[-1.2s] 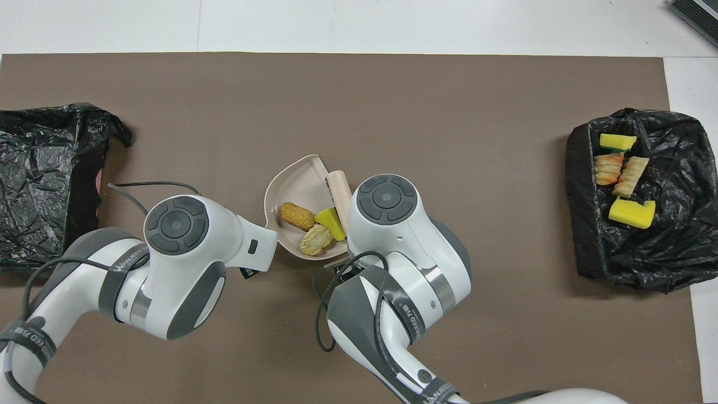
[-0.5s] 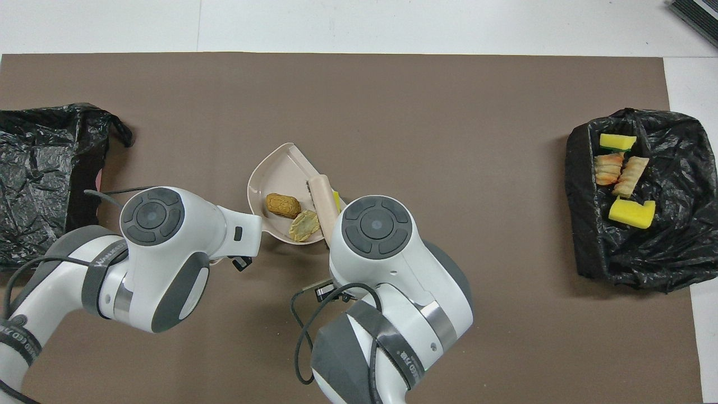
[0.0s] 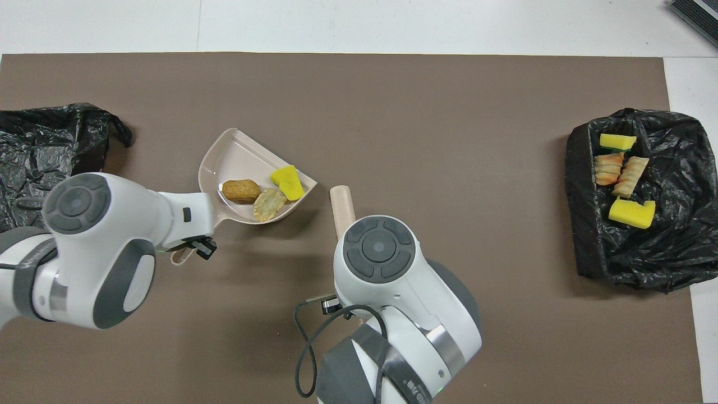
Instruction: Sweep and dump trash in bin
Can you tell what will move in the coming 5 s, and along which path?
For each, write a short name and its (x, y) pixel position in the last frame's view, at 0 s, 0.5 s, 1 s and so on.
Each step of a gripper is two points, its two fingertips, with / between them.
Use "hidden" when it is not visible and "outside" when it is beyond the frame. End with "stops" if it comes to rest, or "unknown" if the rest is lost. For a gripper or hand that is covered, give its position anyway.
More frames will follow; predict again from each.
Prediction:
beige dustpan: (248, 186) (149, 170) (56, 178) (13, 220) hidden hidden hidden (15, 135) (72, 108) (195, 101) (302, 142)
beige hand brush: (352, 258) (338, 309) (319, 332) stops
brown nugget: (240, 191) (143, 168) (46, 180) hidden hidden (35, 138) (37, 136) (37, 136) (37, 136) hidden (37, 136)
yellow sponge piece: (288, 182) (189, 142) (91, 158) (23, 190) (16, 189) (17, 179) (11, 180) (9, 191) (9, 192) hidden (9, 192)
pale dumpling: (268, 204) (177, 171) (76, 187) (7, 214) (1, 200) (1, 177) hidden hidden hidden hidden hidden
robot's left gripper: (204, 238)/(192, 230) (119, 225)/(103, 222) outside outside outside outside outside outside (12, 167)/outside (196, 159)/(178, 158) (306, 198)/(291, 197)
robot's right gripper: (368, 304)/(355, 307) (348, 357)/(335, 358) (327, 378)/(314, 379) (327, 375)/(315, 376) (330, 374)/(318, 375) (329, 373)/(317, 374) (330, 370)/(312, 371) (335, 349)/(301, 348) (386, 321)/(339, 313) (485, 277)/(433, 269) (567, 224)/(509, 219)

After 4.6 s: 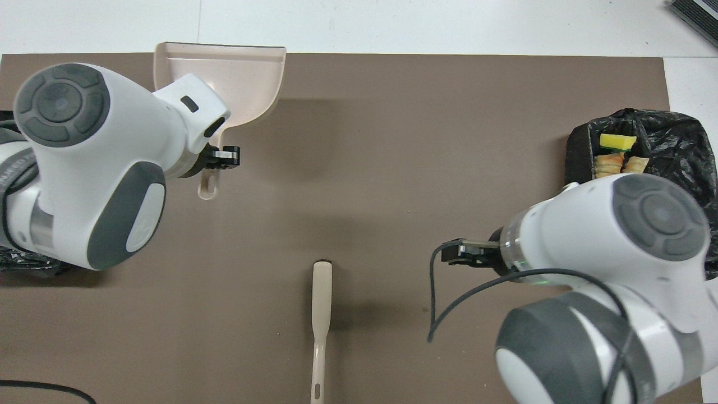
beige dustpan: (219, 101) (319, 151) (337, 153) (344, 165) (347, 171) stops
robot's left gripper: (218, 160)/(201, 160) (319, 204)/(303, 203) (335, 199)/(321, 198) (345, 211)/(331, 211) (350, 214)/(322, 214) (314, 191)/(268, 194) (218, 193)/(165, 192) (125, 197)/(70, 197) (53, 195)/outside (21, 186)/outside (23, 193)/outside
robot's right gripper: (503, 267)/(450, 260) (572, 218)/(514, 213) (605, 201)/(541, 195) (639, 191)/(575, 182) (655, 186)/(591, 182) (659, 189)/(595, 184) (664, 195)/(599, 190) (657, 192)/(591, 189) stops

